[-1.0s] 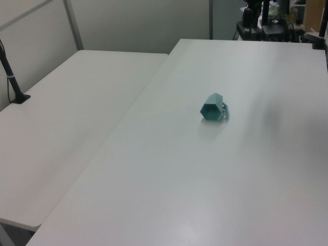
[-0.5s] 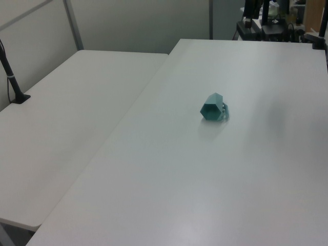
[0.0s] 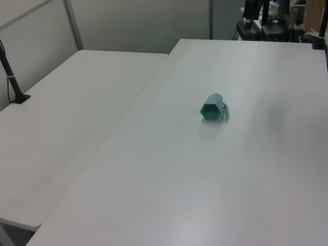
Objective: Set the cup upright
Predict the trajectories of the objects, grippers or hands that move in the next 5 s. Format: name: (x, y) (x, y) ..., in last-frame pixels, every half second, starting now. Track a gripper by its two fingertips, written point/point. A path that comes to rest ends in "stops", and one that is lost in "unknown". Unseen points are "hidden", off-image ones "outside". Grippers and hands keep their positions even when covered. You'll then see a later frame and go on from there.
teal faceted cup: (214, 107) (214, 107) (214, 107) (214, 107) (214, 107) (214, 107) (214, 107) (214, 107) (214, 106) (213, 96) (219, 81)
gripper: (256, 20)/(249, 28) (245, 32)/(237, 43) (226, 53)/(216, 70) (212, 80)/(204, 103) (208, 93)/(204, 116) (210, 93)/(207, 115) (213, 95)/(210, 115) (213, 98)/(212, 106) (213, 97)/(213, 99) (214, 87)/(214, 88) (224, 68)/(223, 69)

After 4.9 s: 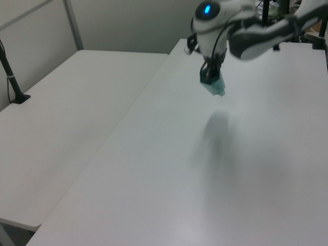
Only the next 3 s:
teal faceted cup: (213, 83) (235, 76) (238, 91) (239, 97) (238, 99) stops
gripper: (218, 72)/(217, 73) (242, 67)/(241, 68) (243, 87)/(243, 87) (245, 91)/(244, 91) (243, 93)/(243, 93) (244, 92)/(240, 95) (244, 83)/(236, 88)

